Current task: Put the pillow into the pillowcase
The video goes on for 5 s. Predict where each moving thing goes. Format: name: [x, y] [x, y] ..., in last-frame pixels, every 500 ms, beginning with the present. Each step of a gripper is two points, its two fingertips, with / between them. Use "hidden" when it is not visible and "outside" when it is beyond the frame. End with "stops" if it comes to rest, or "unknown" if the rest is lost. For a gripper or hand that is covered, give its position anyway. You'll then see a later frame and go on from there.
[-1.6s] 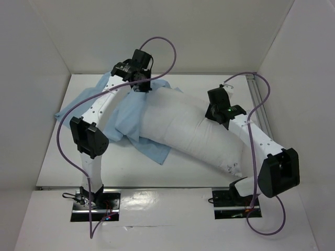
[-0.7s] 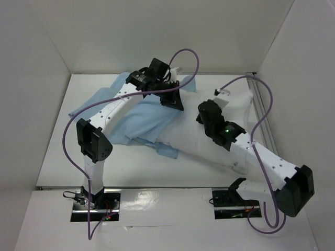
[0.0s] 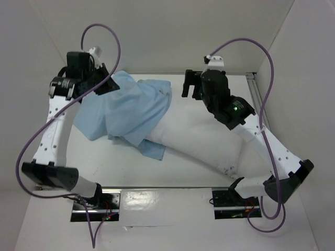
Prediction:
white pillow: [192, 128] [192, 128] [192, 128] [192, 128] [190, 125] [184, 120] [178, 116] [172, 113] [169, 115] [171, 119] [187, 132]
light blue pillowcase: [122, 109] [122, 109] [122, 109] [122, 108] [120, 107] [117, 115] [114, 124] [111, 133] [109, 132] [115, 127] [144, 110]
robot's left gripper: [120, 87]/[120, 87] [128, 156]/[140, 151] [136, 155]/[146, 151] [141, 146]/[141, 146] [142, 138]/[142, 138] [167, 91]/[167, 91] [156, 138]/[166, 136] [143, 103]/[149, 101] [125, 105]/[134, 103] [135, 95]/[135, 95] [169, 90]/[169, 90]
robot's right gripper: [184, 85]/[205, 85] [167, 105]/[186, 98] [171, 119]/[188, 111] [173, 130]/[189, 121] [169, 124]/[169, 124] [176, 69]/[176, 69] [164, 115]/[164, 115] [158, 128]/[158, 128] [156, 133]/[156, 133] [156, 134]/[156, 134] [162, 124]/[162, 124]

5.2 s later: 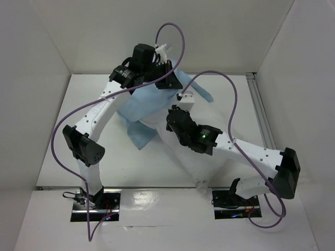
white pillow: [194, 137] [200, 146] [200, 146] [201, 144] [201, 143] [194, 109] [182, 109] [174, 112] [173, 116] [174, 116] [168, 116]
light blue pillowcase: [155, 103] [170, 95] [170, 95] [170, 95] [170, 95] [161, 83] [114, 119] [102, 134] [104, 135] [104, 135] [101, 136]
robot's left gripper: [183, 87]/[183, 87] [163, 88]/[164, 88] [126, 130]/[138, 127] [131, 124]/[143, 121] [142, 115]/[142, 115] [156, 88]/[156, 88] [158, 149]/[158, 149] [149, 120]/[154, 121] [133, 91]/[146, 88] [139, 93]/[139, 93] [147, 90]/[147, 90]
robot's right gripper: [169, 116]/[169, 116] [175, 122]/[175, 122] [176, 116]/[176, 116] [178, 114]/[178, 114] [181, 112]/[181, 112] [190, 75]/[190, 75] [166, 106]/[166, 106] [163, 112]/[164, 113] [180, 92]/[198, 93] [211, 91]/[227, 97] [200, 100]/[200, 100]

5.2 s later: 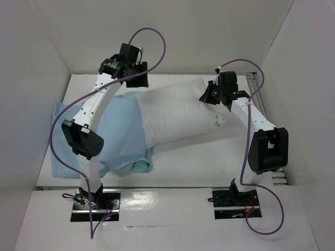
white pillow: [166, 116] [166, 116] [164, 113] [161, 108] [163, 111] [165, 118] [171, 111] [188, 93] [181, 131] [183, 116] [188, 114]
light blue pillowcase: [99, 136] [99, 136] [98, 137] [97, 139] [97, 139] [96, 138] [107, 138] [138, 138] [136, 131] [147, 88] [153, 80]
robot's left gripper: [138, 86]/[148, 86] [129, 98]/[136, 98] [133, 95]/[133, 95] [166, 84]/[166, 84] [122, 98]/[138, 97] [122, 104]/[128, 104] [132, 99]/[132, 99] [181, 96]/[181, 96] [183, 98]/[183, 98] [181, 89]/[188, 88] [118, 99]/[133, 94]
robot's right gripper: [200, 100]/[200, 100] [201, 101]/[201, 101] [201, 101]/[201, 101] [190, 85]/[190, 85] [198, 99]/[198, 99] [198, 100]/[198, 100] [199, 100]/[199, 100] [206, 75]/[206, 75] [207, 125]/[207, 125] [204, 127]/[204, 127] [198, 93]/[218, 96]

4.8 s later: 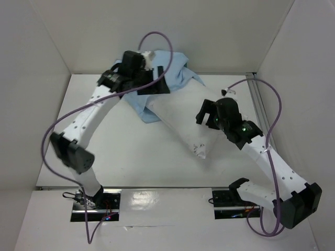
white pillow: [187, 113] [188, 115] [188, 115] [189, 115] [190, 110] [191, 93] [173, 103] [182, 107] [181, 123] [179, 141] [179, 143]
light blue pillowcase: [154, 81] [152, 80] [152, 80] [152, 80] [152, 81] [153, 82] [116, 108] [131, 139] [132, 158] [130, 175] [131, 177]
robot's left gripper: [154, 92]/[169, 91] [128, 135]/[140, 128] [142, 124]/[151, 117] [150, 122]/[150, 122] [149, 120]/[149, 120] [157, 88]/[157, 88] [159, 129]/[159, 129] [177, 97]/[177, 97] [176, 120]/[183, 120] [147, 112]/[160, 109] [147, 132]/[147, 132]
robot's right gripper: [197, 116]/[214, 121] [177, 93]/[197, 91] [180, 109]/[199, 104] [182, 114]/[201, 108] [189, 118]/[189, 118] [191, 72]/[191, 72] [180, 111]/[180, 111] [182, 78]/[182, 78] [184, 121]/[184, 121] [183, 121]/[202, 121] [201, 109]/[218, 112]

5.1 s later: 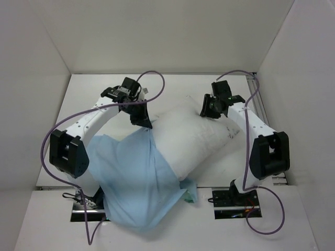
white pillow: [179, 143] [170, 136] [162, 128] [163, 130] [163, 130] [163, 130] [188, 109] [175, 123] stops
light blue pillowcase: [132, 177] [127, 146] [122, 116] [116, 112] [116, 112] [116, 112] [136, 110] [134, 104] [130, 107] [126, 106] [126, 106]
robot's left gripper: [152, 127]/[152, 127] [167, 85]/[167, 85] [179, 104]/[179, 104] [165, 93]/[165, 93] [151, 98]/[167, 102] [161, 93]/[161, 93] [185, 80]/[185, 80] [195, 92]/[202, 91] [128, 67]/[140, 65] [129, 151]/[141, 147] [136, 154]/[148, 148]
robot's right gripper: [200, 115]/[206, 116] [216, 89]/[216, 89] [193, 131]/[194, 131] [201, 111]/[218, 116] [205, 118]/[221, 124] [198, 128]/[202, 130] [212, 87]/[212, 87] [204, 118]/[213, 122] [206, 98]/[224, 101] [207, 115]/[225, 118] [205, 119]/[222, 122]

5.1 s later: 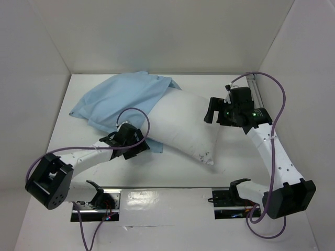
white pillow: [174, 122] [174, 122] [177, 104] [180, 85] [164, 127] [153, 130] [151, 130] [156, 128] [170, 124] [199, 120] [208, 119]
light blue pillowcase: [126, 106] [126, 106] [130, 110] [134, 114] [116, 141] [110, 149] [110, 150] [111, 144] [131, 124] [182, 88] [189, 87]
robot's left gripper: [136, 154]/[149, 148] [136, 147]/[146, 141] [145, 142]/[145, 142] [179, 101]/[179, 101] [176, 145]/[188, 142] [146, 96]/[159, 93] [116, 115]/[130, 110] [126, 101]/[126, 101] [171, 91]/[171, 91] [199, 102]/[199, 102] [166, 97]/[167, 96]
robot's right gripper: [205, 119]/[222, 122] [204, 120]/[222, 123] [192, 137]/[205, 142] [196, 73]/[196, 73] [179, 133]/[179, 133] [181, 136]/[181, 136] [180, 135]/[180, 135] [180, 135]/[180, 135] [184, 122]/[184, 122] [184, 142]/[184, 142] [191, 112]/[209, 115]

